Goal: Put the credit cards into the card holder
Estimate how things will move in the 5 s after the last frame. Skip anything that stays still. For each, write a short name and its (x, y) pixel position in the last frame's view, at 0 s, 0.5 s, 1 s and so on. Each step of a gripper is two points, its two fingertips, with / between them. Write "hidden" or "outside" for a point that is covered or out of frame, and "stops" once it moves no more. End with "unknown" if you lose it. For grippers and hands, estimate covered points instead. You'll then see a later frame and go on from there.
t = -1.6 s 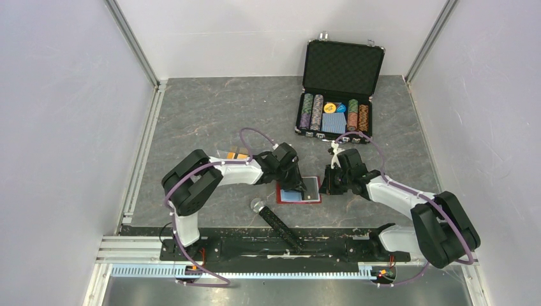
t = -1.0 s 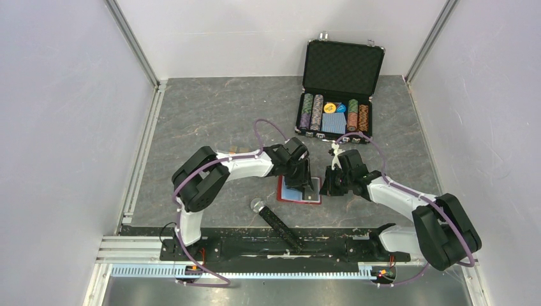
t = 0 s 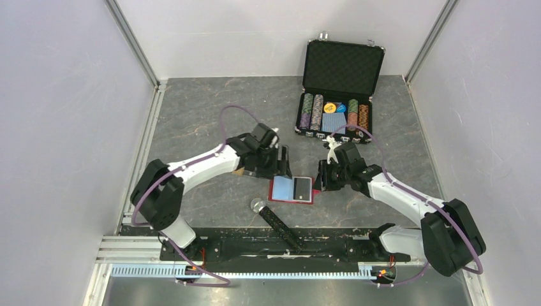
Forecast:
gold credit card: hidden hidden (229, 163) hidden hidden (239, 170) stops
robot's left gripper: (274, 177)/(291, 176) (232, 161)/(247, 156) (219, 162)/(236, 161) (223, 165)/(239, 164) (233, 169)/(238, 168) (234, 173)/(236, 173) (233, 172)/(236, 172) (229, 168)/(239, 168) (229, 171)/(236, 171) (236, 173)/(236, 173) (236, 174)/(236, 174)
robot's right gripper: (313, 187)/(318, 187) (298, 183)/(303, 182) (274, 173)/(286, 170) (256, 165)/(271, 163) (257, 162)/(263, 161) (258, 160)/(262, 159) (258, 160)/(261, 160) (260, 162)/(262, 162) stops

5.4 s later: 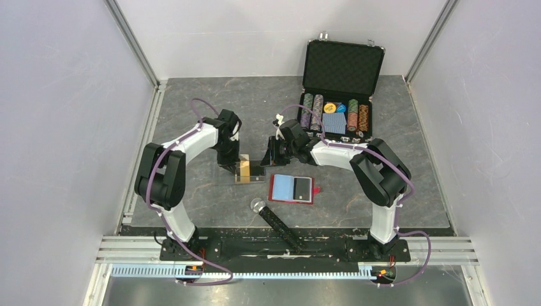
gold credit card: (243, 168) (244, 172) (244, 173) (244, 176) (243, 176) (242, 176) (246, 168) (256, 156) (267, 156) (282, 161) (303, 171)
robot's left gripper: (237, 172)/(237, 172) (238, 172)/(239, 172) (239, 170)/(241, 170) (248, 166)/(251, 166) (250, 167)/(250, 167) (244, 166)/(244, 166) (239, 155)/(239, 155) (253, 145)/(253, 145) (259, 145)/(259, 145) (256, 155)/(262, 152) (272, 189)/(274, 189)
robot's right gripper: (262, 165)/(264, 165) (262, 165)/(264, 165) (262, 165)/(264, 165) (259, 168)/(261, 168) (259, 169)/(261, 169) (251, 167)/(263, 166) (253, 162)/(269, 160) (266, 157)/(275, 155) (268, 155)/(268, 155) (287, 158)/(287, 158) (306, 175)/(306, 175)

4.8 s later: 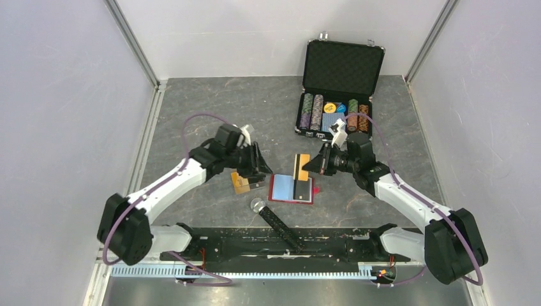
gold credit card: (302, 167) (305, 177) (303, 182) (301, 186) (298, 190) (297, 190) (296, 187) (297, 189) (293, 190) stops
clear tray of cards: (243, 180) (243, 180) (234, 173) stops
robot's left gripper: (266, 175)/(272, 173) (261, 192)/(262, 192) (259, 178)/(259, 178) (265, 181)/(266, 181) (266, 185)/(266, 185) stops
robot's right gripper: (303, 167)/(303, 167) (307, 178)/(307, 178) (304, 182)/(304, 182) (302, 184)/(302, 184) (299, 191)/(299, 191) (297, 190)/(297, 190) (296, 187)/(296, 187) (297, 189)/(297, 189) (294, 190)/(294, 190) stops

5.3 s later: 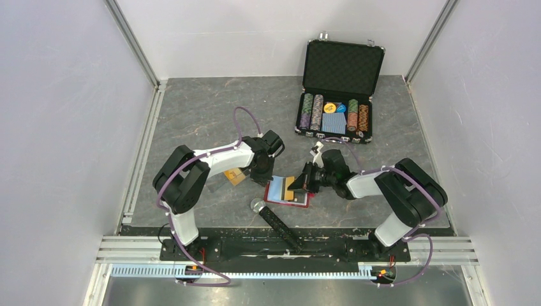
red card holder: (287, 192) (288, 193) (292, 192) (296, 192) (299, 192) (299, 193) (296, 196) stops
black credit card: (298, 194) (299, 194) (303, 192) (307, 190) (310, 188) (309, 191) (307, 198) stops
robot's left gripper: (266, 186)/(266, 186) (267, 187)/(267, 187) (269, 189)/(269, 189) (274, 190)/(274, 190) (276, 191)/(276, 191) (276, 192)/(276, 192) (269, 183)/(276, 184) (272, 189)/(281, 188) (277, 189)/(285, 188) (280, 191)/(286, 190) (287, 192)/(287, 192)
robot's right gripper: (288, 188)/(288, 188) (284, 190)/(287, 191) (280, 186)/(295, 185) (282, 187)/(302, 184) (288, 186)/(308, 182) (289, 192)/(299, 190) (283, 196)/(296, 194) (291, 192)/(292, 192) (293, 197)/(293, 197) stops

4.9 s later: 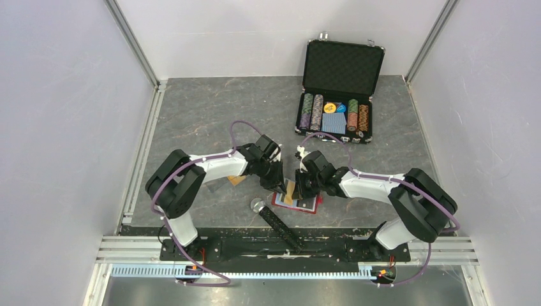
gold credit card: (288, 192) (295, 194) (301, 196) stops
clear tray of cards: (234, 173) (234, 173) (234, 173) (234, 173) (234, 173) (235, 174) (237, 175) (238, 176) (238, 177) (237, 180) (236, 184)
robot's left gripper: (285, 193)/(286, 193) (282, 191)/(286, 191) (302, 194)/(310, 194) (276, 173)/(285, 169) (230, 169)/(239, 162) (217, 181)/(229, 175) (220, 173)/(231, 169) (224, 179)/(232, 176) (230, 180)/(230, 180) (232, 177)/(232, 177) (237, 174)/(240, 173)
robot's right gripper: (293, 197)/(293, 197) (296, 184)/(296, 184) (313, 173)/(314, 173) (304, 179)/(307, 179) (273, 169)/(281, 167) (248, 153)/(257, 151) (254, 171)/(257, 170) (255, 177)/(259, 176) stops

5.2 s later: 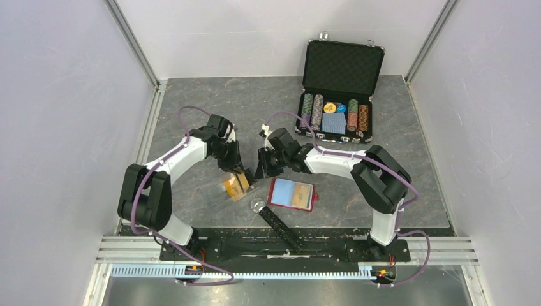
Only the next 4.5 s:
gold credit card: (241, 182) (242, 184) (243, 183) (243, 182) (243, 182) (244, 181) (247, 180) (249, 178) (253, 177) (256, 175)
clear tray of cards: (235, 186) (235, 187) (236, 187) (236, 187) (236, 186) (237, 185) (239, 183) (241, 181) (243, 180) (245, 179)
robot's left gripper: (241, 172)/(243, 171) (238, 173)/(244, 172) (233, 188)/(240, 186) (229, 189)/(236, 185) (232, 189)/(237, 185) (233, 183)/(240, 178) (238, 175)/(242, 172) (242, 178)/(244, 176) (247, 177)/(248, 177) (251, 174)/(253, 173)
robot's right gripper: (256, 177)/(258, 176) (255, 178)/(260, 177) (255, 172)/(265, 169) (246, 166)/(246, 166) (248, 178)/(248, 178) (249, 180)/(249, 180) (247, 179)/(247, 179) (248, 180)/(248, 180) (253, 168)/(253, 168) (261, 171)/(261, 171)

